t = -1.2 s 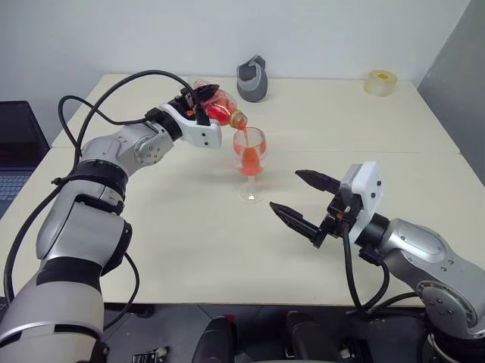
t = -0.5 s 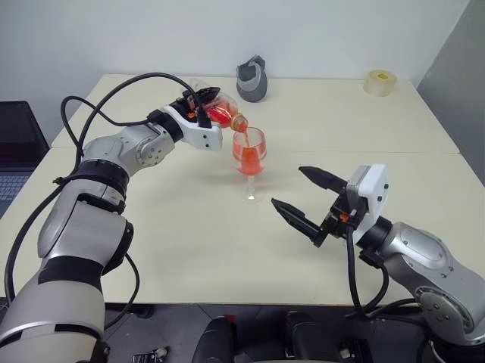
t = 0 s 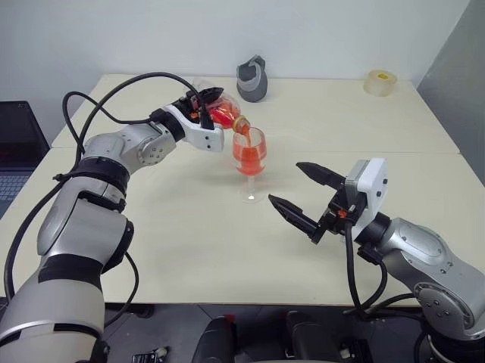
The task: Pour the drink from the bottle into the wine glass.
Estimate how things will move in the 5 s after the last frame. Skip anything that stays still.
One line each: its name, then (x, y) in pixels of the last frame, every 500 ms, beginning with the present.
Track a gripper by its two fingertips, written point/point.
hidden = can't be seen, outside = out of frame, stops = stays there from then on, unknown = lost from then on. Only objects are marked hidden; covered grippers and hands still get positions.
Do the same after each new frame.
plastic bottle of red drink: (219, 106) (219, 105) (219, 103) (221, 101) (207, 106) (167, 120) (155, 147) (156, 154) stops
left gripper: (224, 89)/(214, 119) (224, 88)/(214, 118) (224, 85)/(214, 116) (226, 84)/(217, 114) (207, 89)/(209, 117) (151, 115)/(180, 123) (140, 145)/(167, 143) (142, 150)/(170, 150) (139, 157)/(182, 158) (137, 157)/(180, 159) (130, 162)/(172, 165)
right gripper: (268, 195)/(296, 164) (268, 195)/(296, 164) (267, 196)/(295, 165) (266, 203)/(293, 170) (263, 195)/(288, 159) (253, 197)/(274, 160) (244, 203)/(262, 167) (242, 204)/(260, 168) (241, 204)/(259, 168) (244, 207)/(262, 171) (249, 207)/(268, 173)

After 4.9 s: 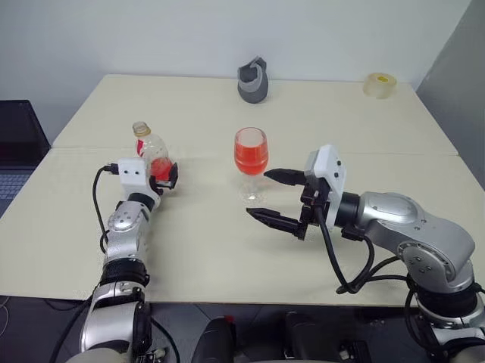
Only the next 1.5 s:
left gripper: (133, 160)/(176, 163) (131, 168)/(172, 172) (133, 177)/(171, 181) (134, 182)/(171, 186)
right gripper: (246, 209)/(264, 174) (266, 202)/(288, 175) (287, 196)/(314, 178) (305, 188)/(333, 178)

